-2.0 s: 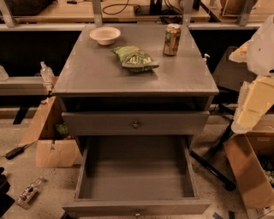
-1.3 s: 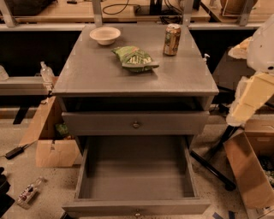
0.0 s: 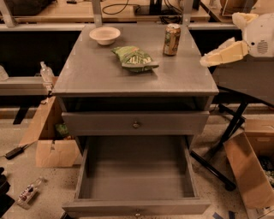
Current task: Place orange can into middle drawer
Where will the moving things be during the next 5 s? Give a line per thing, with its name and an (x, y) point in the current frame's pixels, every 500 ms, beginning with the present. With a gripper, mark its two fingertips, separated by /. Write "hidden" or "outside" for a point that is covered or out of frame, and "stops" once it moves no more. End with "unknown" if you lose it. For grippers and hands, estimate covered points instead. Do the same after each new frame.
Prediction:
orange can: (172, 40) (172, 40) (172, 40) (172, 40) (172, 40) (172, 40) (173, 39) (177, 36) (182, 32) (195, 37) (198, 47)
robot gripper: (203, 62)/(234, 17) (194, 57)/(227, 18) (180, 47)/(215, 20) (170, 39)/(205, 21) (164, 37)/(198, 24) (160, 37)/(187, 26) (161, 34)/(174, 27) (167, 30)/(181, 23) (174, 26)/(188, 19) (184, 30)/(201, 21) (187, 40)/(204, 29)

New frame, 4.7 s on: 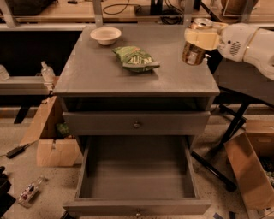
orange can: (197, 42) (198, 49) (196, 76) (191, 111) (183, 143) (174, 143) (154, 145) (134, 151) (130, 158) (127, 163) (125, 166)
robot gripper: (187, 35)/(204, 25) (188, 43)/(205, 32) (186, 71)/(204, 58) (181, 107)/(198, 93) (173, 142)/(182, 126) (164, 142)/(174, 126) (144, 146)/(153, 130) (125, 153)/(132, 138) (122, 161)/(128, 146) (119, 165)/(125, 151) (116, 167)/(123, 153)

